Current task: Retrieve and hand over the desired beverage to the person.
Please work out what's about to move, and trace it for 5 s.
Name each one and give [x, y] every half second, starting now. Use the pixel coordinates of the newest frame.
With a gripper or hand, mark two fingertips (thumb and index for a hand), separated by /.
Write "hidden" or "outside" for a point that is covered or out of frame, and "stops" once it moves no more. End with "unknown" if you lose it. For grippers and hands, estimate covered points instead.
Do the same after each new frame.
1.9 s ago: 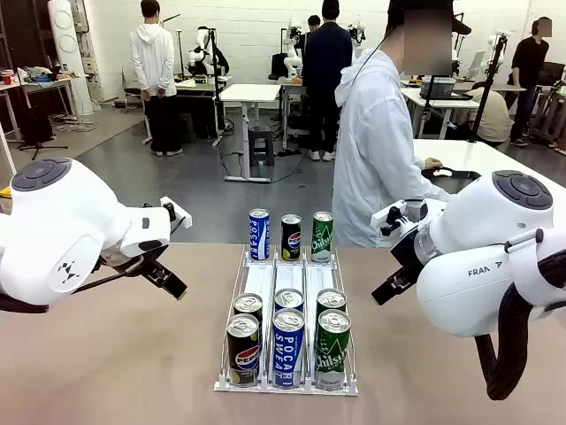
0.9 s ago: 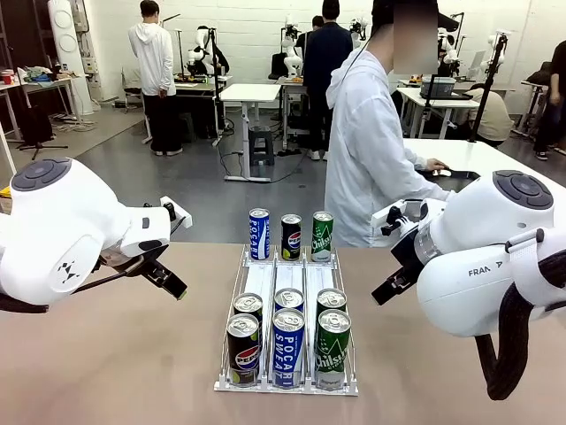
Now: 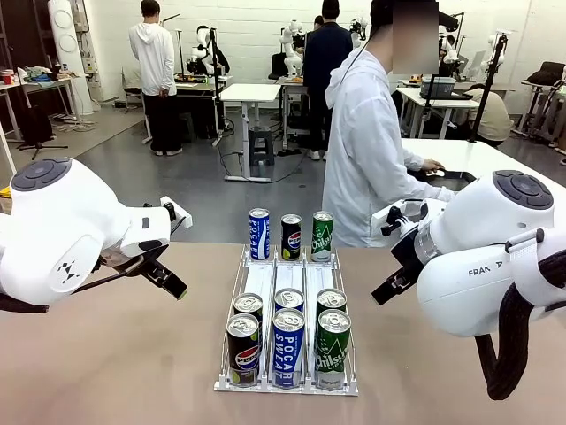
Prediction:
black serving tray: [445, 183] [445, 186] [445, 189] [442, 186] [430, 182] [351, 176] [297, 175] [286, 182] [281, 185] [286, 184] [298, 176]
hand on the left: outside outside outside [458, 197]/[461, 206] [435, 193]/[436, 200] [313, 165]/[310, 181] [236, 148]/[229, 171] [221, 154]/[215, 178] [215, 157]/[210, 182] [224, 158]/[218, 180] [244, 162]/[234, 174]
hand on the right: [433, 168]/[445, 169] [431, 168]/[441, 170] [425, 169]/[435, 169] [420, 167]/[431, 166] [421, 165]/[434, 164] [390, 162]/[399, 171] [363, 163]/[369, 179] [350, 166]/[359, 185] [343, 167]/[354, 187] [346, 166]/[355, 186] [357, 165]/[363, 182]
robot's left gripper: [182, 293]/[154, 272] [161, 224]/[133, 196] [151, 182]/[121, 154] [125, 174]/[109, 159] [23, 131]/[22, 138] [8, 125]/[2, 136] stops
robot's right gripper: [407, 279]/[378, 298] [458, 226]/[422, 251] [500, 180]/[455, 207] [523, 172]/[490, 190] outside outside outside stops

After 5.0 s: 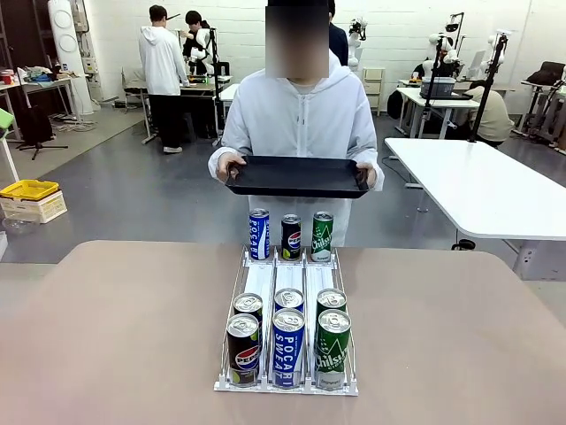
black serving tray: [298, 176] [297, 182] [301, 183] [301, 186] [301, 188] [300, 187] [299, 187] [298, 188] [296, 189] [294, 190] [291, 191]
blue Pocari Sweat can: [259, 235] [259, 235] [259, 235] [258, 217] [256, 173] [255, 144] [256, 162] [258, 195] [259, 228] [259, 235] [259, 235]
hand on the left: [244, 162]/[234, 174] [239, 158]/[225, 174] [272, 208]/[245, 218] [271, 198]/[246, 206] [270, 155]/[243, 162] [269, 124]/[241, 132] [268, 136]/[241, 146] [264, 160]/[241, 175] [261, 185]/[241, 203] outside outside
hand on the right: [357, 165]/[363, 182] [356, 174]/[363, 188] [356, 173]/[364, 187] [356, 175]/[364, 188] [356, 176]/[364, 190] [356, 177]/[364, 190] [355, 177]/[363, 191] [354, 178]/[362, 191] [353, 179]/[361, 192] [351, 180]/[358, 193] [349, 182]/[354, 195]
robot's left gripper: [9, 126]/[4, 137] [9, 126]/[4, 137] [9, 126]/[4, 137] [9, 126]/[4, 137] [9, 126]/[4, 137] [9, 126]/[4, 137] [9, 126]/[4, 137] [9, 126]/[4, 137] [9, 126]/[4, 137] [41, 133]/[42, 141] [233, 204]/[195, 195]

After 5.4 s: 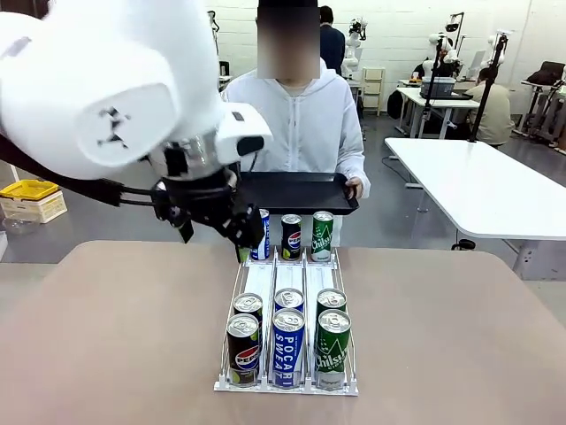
hand on the right: [347, 183]/[351, 196] [352, 180]/[357, 193] [358, 179]/[362, 192] [357, 176]/[360, 189] [353, 173]/[356, 187] stops
robot's left gripper: [243, 257]/[193, 239] [254, 262]/[204, 245] [254, 265]/[204, 247] [284, 301]/[226, 294] [309, 309]/[253, 310] [317, 327]/[263, 324] [317, 326]/[265, 321] [315, 322]/[263, 317] [313, 327]/[260, 322] [296, 328]/[280, 326] [305, 329]/[273, 326]

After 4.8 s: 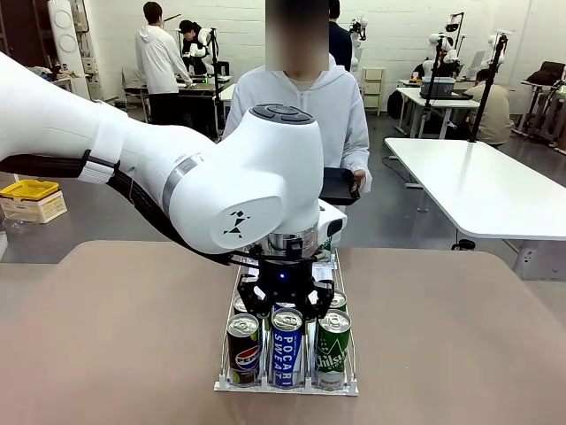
black serving tray: [292, 186] [292, 187] [294, 186] [297, 180] [299, 180] [296, 181] [288, 195] [285, 212] stops
blue Pocari Sweat can: [287, 348] [287, 347] [286, 339] [285, 285] [288, 234] [287, 212] [287, 219] stops
blue Pocari Sweat can: [288, 325] [288, 325] [287, 328] [291, 347] [287, 349] stops
hand on the left: outside outside outside [242, 159]/[237, 176] [249, 155]/[241, 173] [240, 154]/[231, 174] [228, 163]/[213, 189] [218, 177]/[204, 207] stops
hand on the right: [352, 174]/[355, 188] [353, 174]/[357, 188] [356, 173]/[359, 188] [359, 168]/[362, 183] [363, 164]/[365, 182] [363, 161]/[365, 185] [363, 166]/[368, 200] [361, 178]/[369, 215] [361, 179]/[369, 214] [363, 182]/[370, 215] [368, 183]/[374, 215]
robot's left gripper: [292, 329]/[285, 329] [305, 329]/[274, 326] [304, 324]/[272, 319] [306, 258]/[269, 255] [308, 205]/[269, 203] [308, 183]/[270, 181] [308, 189]/[270, 186] stops

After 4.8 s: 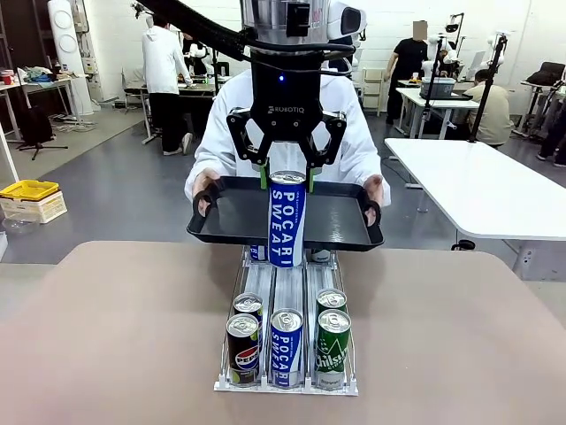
black serving tray: [286, 213] [291, 211] [293, 209] [294, 208] [294, 206] stops
blue Pocari Sweat can: [287, 219] [287, 220] [288, 200] [289, 184] [301, 177] [304, 178] [304, 185] [303, 189] stops
hand on the left: [218, 176]/[203, 207] [224, 174]/[210, 205] [226, 172]/[212, 203] [227, 172]/[213, 202] [227, 172]/[214, 200] [227, 172]/[215, 199] [229, 172]/[216, 196] stops
hand on the right: [365, 183]/[371, 216] [371, 182]/[377, 214] [373, 180]/[378, 212] [374, 179]/[378, 211] [374, 178]/[379, 210] [374, 177]/[379, 209] [375, 177]/[380, 207] [376, 176]/[381, 206] [376, 175]/[381, 206] [370, 173]/[380, 208] [367, 171]/[380, 207]
robot's left gripper: [308, 189]/[270, 186] [308, 190]/[271, 187] [309, 168]/[273, 166] [306, 154]/[274, 152] [321, 154]/[292, 151] [323, 152]/[296, 152] [320, 162]/[294, 161] [319, 165]/[292, 164] [319, 168]/[292, 167] [322, 171]/[292, 169] [330, 166]/[286, 163]

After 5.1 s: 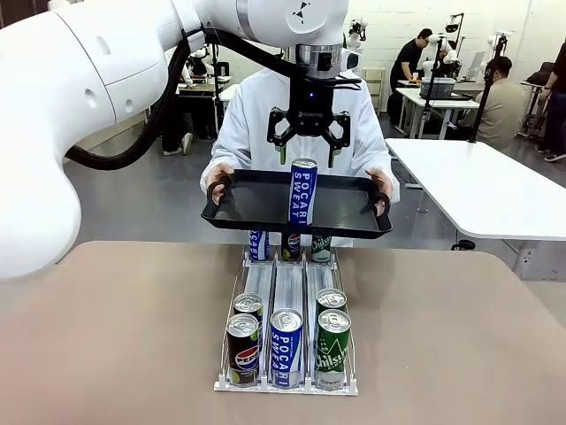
black serving tray: [296, 203] [297, 185] [297, 170] [300, 177] [298, 186] [299, 189] stops
blue Pocari Sweat can: [302, 192] [303, 172] [302, 159] [304, 167] [303, 177] [304, 180] [305, 180] stops
black Pepsi can: [291, 237] [291, 237] [291, 237] [291, 237] [291, 237] [291, 237] [291, 237] [291, 237] [290, 226] [289, 196] [287, 167]
hand on the left: [233, 171]/[218, 194] [236, 155]/[225, 176] [243, 146]/[233, 164] [249, 155]/[240, 172] [244, 167]/[239, 181] [243, 172]/[239, 185] [238, 168]/[233, 181] [253, 171]/[244, 184] [291, 178]/[275, 189] [293, 159]/[275, 169] [296, 139]/[275, 149]
hand on the right: [367, 171]/[379, 206] [364, 158]/[375, 189] [360, 154]/[367, 175] [360, 164]/[365, 181] [356, 175]/[361, 190] [355, 181]/[361, 193] [356, 182]/[363, 194] stops
robot's left gripper: [329, 166]/[286, 163] [325, 146]/[281, 141] [261, 129]/[226, 125] [146, 208]/[114, 200] [133, 228]/[96, 220] [134, 229]/[99, 220] [81, 197]/[61, 187] [3, 176]/[4, 169] stops

